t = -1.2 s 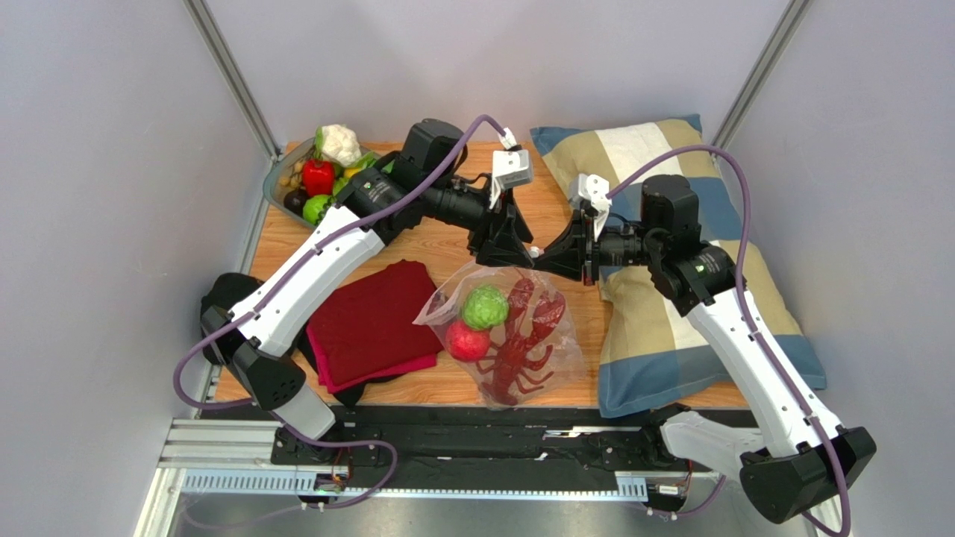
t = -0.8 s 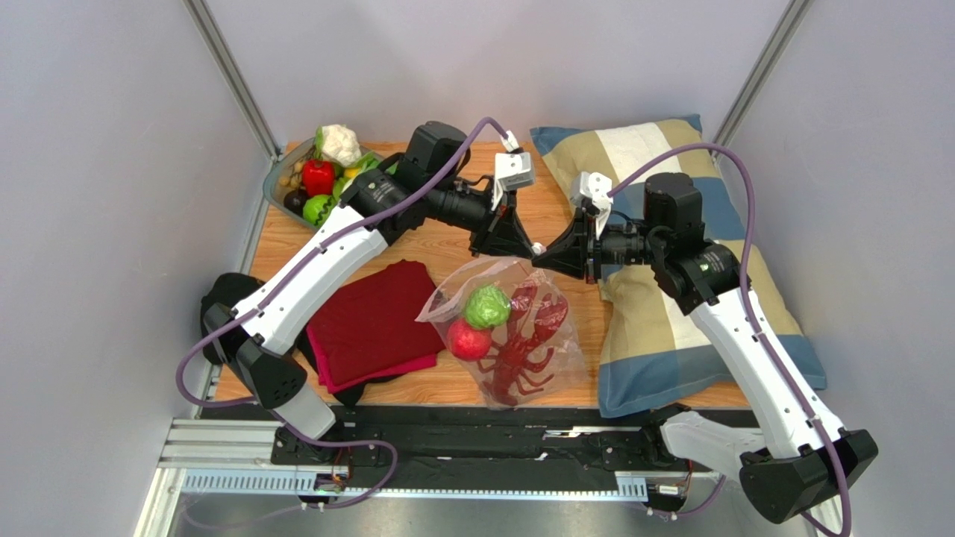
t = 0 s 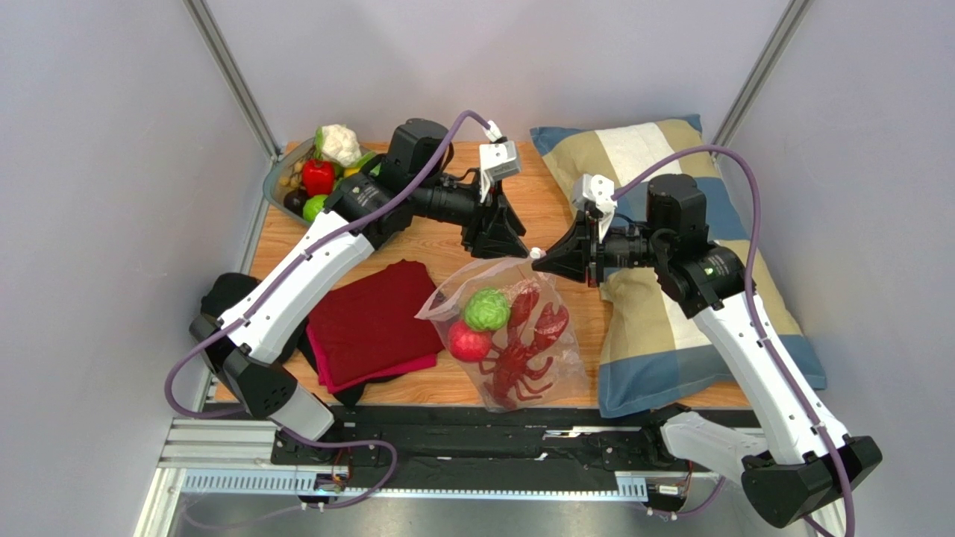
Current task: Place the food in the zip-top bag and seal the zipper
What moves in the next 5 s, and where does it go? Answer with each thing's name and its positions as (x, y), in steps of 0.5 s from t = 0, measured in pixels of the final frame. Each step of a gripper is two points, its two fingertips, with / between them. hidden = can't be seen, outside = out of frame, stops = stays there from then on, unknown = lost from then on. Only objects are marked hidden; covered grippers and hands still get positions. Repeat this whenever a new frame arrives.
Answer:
red toy lobster: (522, 343) (522, 343) (522, 342) (521, 342) (524, 339) (534, 330) stops
robot's left gripper: (526, 234)/(529, 254) (531, 236)/(534, 257) (546, 247)/(546, 261) (541, 256)/(541, 260) (534, 258)/(534, 263) (499, 258)/(502, 272) (528, 230)/(531, 250) (535, 238)/(537, 262) (542, 238)/(543, 256) (541, 242)/(542, 255) (539, 253)/(539, 253)

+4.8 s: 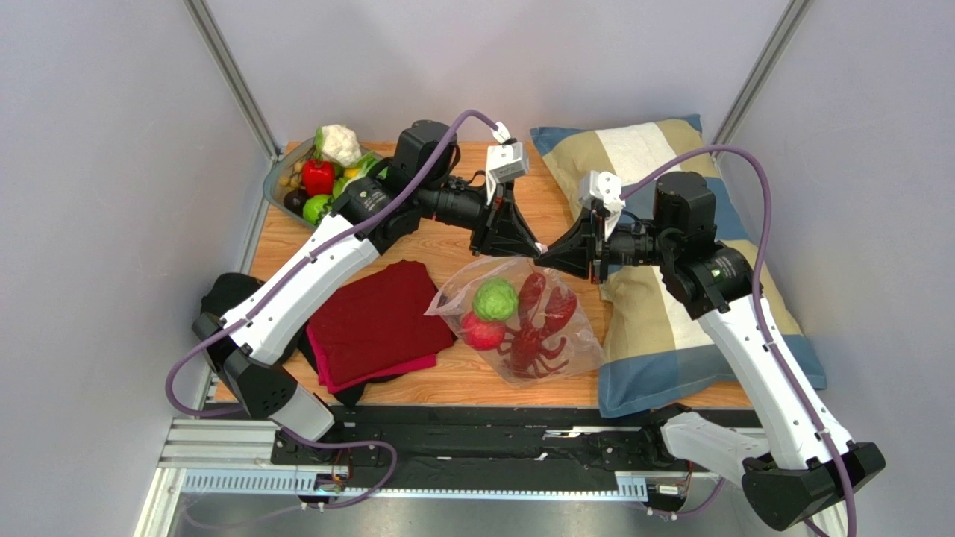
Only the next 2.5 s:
clear zip-top bag: (516, 318) (518, 318) (525, 311) (534, 295) (514, 288) (506, 299)
red toy lobster: (536, 324) (536, 324) (541, 320) (551, 304) (536, 301) (507, 318)
green toy cabbage: (495, 300) (496, 298) (503, 292) (514, 281) (500, 282) (497, 271)
red toy tomato: (482, 330) (482, 326) (488, 321) (496, 309) (472, 306) (469, 300)
robot's left gripper: (541, 250)/(541, 253) (529, 257)/(529, 257) (503, 262)/(503, 262) (451, 283)/(451, 283) (428, 288)/(428, 288) (444, 248)/(444, 248)
robot's right gripper: (534, 261)/(534, 261) (536, 260)/(536, 260) (549, 248)/(549, 248) (569, 230)/(569, 230) (570, 239)/(570, 239) (560, 237)/(560, 237)

